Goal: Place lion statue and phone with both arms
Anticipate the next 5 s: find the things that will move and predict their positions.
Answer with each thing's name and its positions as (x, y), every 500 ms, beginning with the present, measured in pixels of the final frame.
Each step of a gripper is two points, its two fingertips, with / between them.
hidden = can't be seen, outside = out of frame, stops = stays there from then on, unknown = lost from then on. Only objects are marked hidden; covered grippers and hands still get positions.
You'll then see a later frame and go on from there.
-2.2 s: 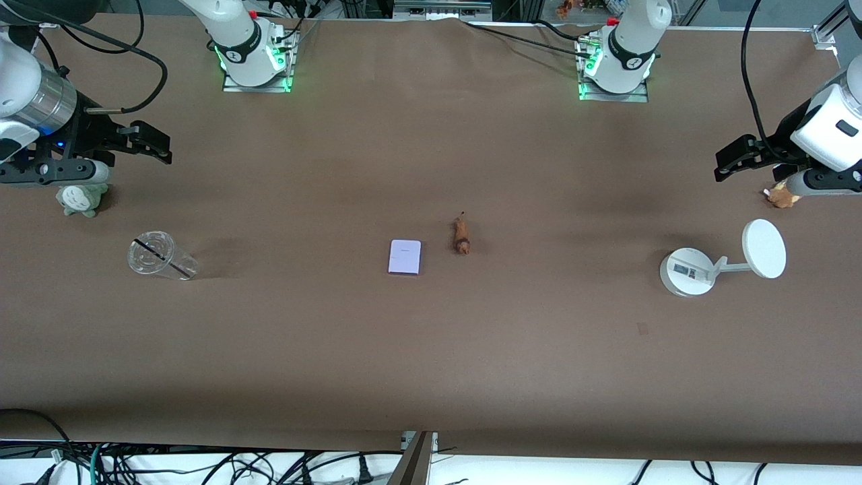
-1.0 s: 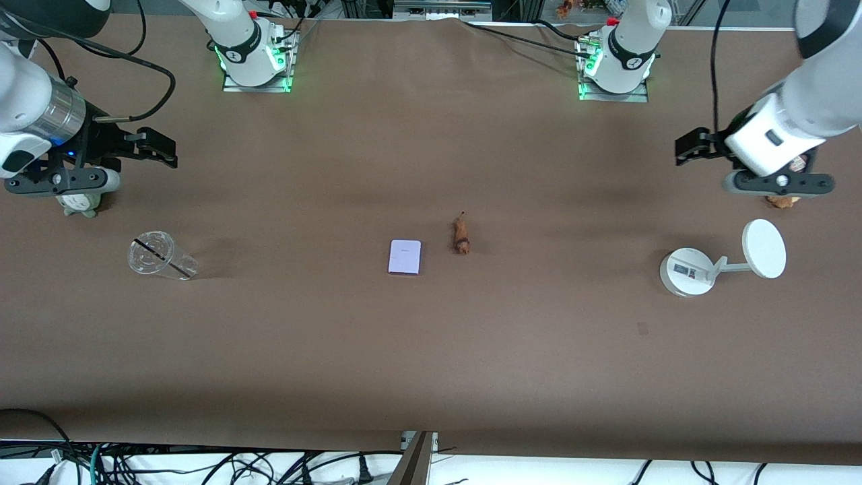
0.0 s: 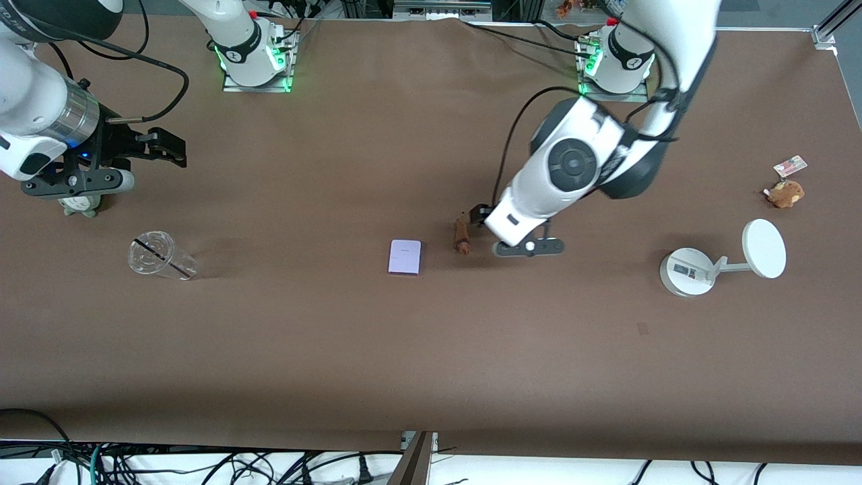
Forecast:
brown lion statue: (462, 234) hidden hidden hidden (610, 259) hidden hidden hidden (630, 267) stops
robot's left gripper: (478, 224)/(518, 222) (445, 235)/(480, 235) (452, 240)/(472, 241) (478, 248)/(492, 248) (586, 265)/(601, 266) (629, 274)/(644, 276) (620, 273)/(640, 275) (644, 265)/(687, 269) (695, 240)/(749, 241) (733, 221)/(793, 219) (739, 202)/(799, 203)
robot's right gripper: (131, 167)/(182, 163) (132, 167)/(183, 162) (132, 167)/(183, 162) (149, 168)/(200, 163) (233, 193)/(281, 192) (302, 224)/(345, 227) (351, 245)/(390, 251) (372, 253)/(408, 258) (384, 260)/(418, 263) (388, 261)/(422, 264) (390, 264)/(420, 267)

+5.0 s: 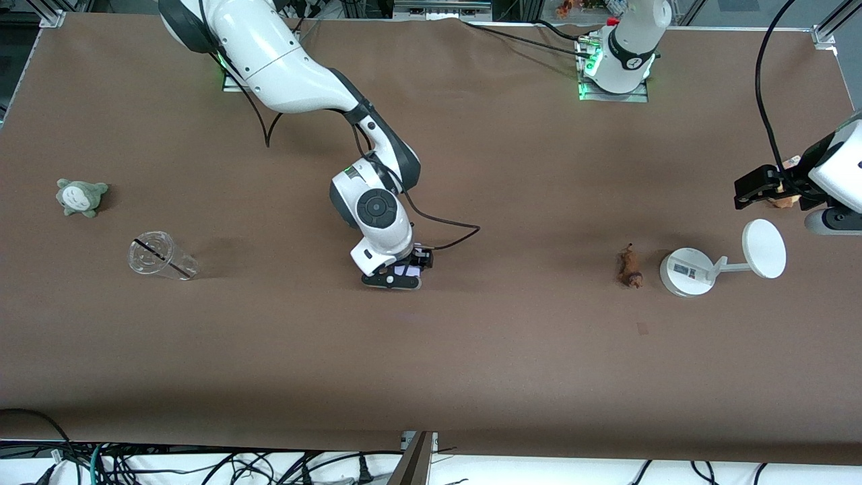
lavender folded phone: (404, 256) (371, 256) (297, 244) (237, 255) (234, 263) stops
robot's left gripper: (739, 203)/(799, 203) (744, 191)/(804, 193) (738, 173)/(797, 174) stops
robot's right gripper: (390, 264)/(420, 267) (349, 261)/(382, 262) (272, 253)/(309, 250) (220, 265)/(255, 259) (219, 273)/(251, 267) (220, 273)/(252, 268) (217, 274)/(248, 270) (219, 277)/(249, 273) (216, 277)/(251, 273) (201, 270)/(238, 265) (143, 219)/(190, 214)

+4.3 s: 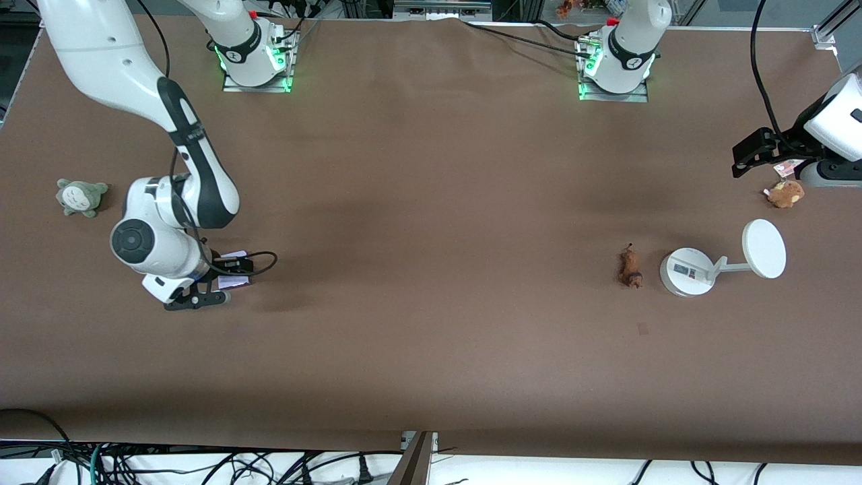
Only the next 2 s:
robot's right gripper: (210, 277)/(246, 272) (165, 240)/(208, 235) (112, 182)/(163, 177) (86, 153)/(142, 147) (94, 159)/(148, 154)

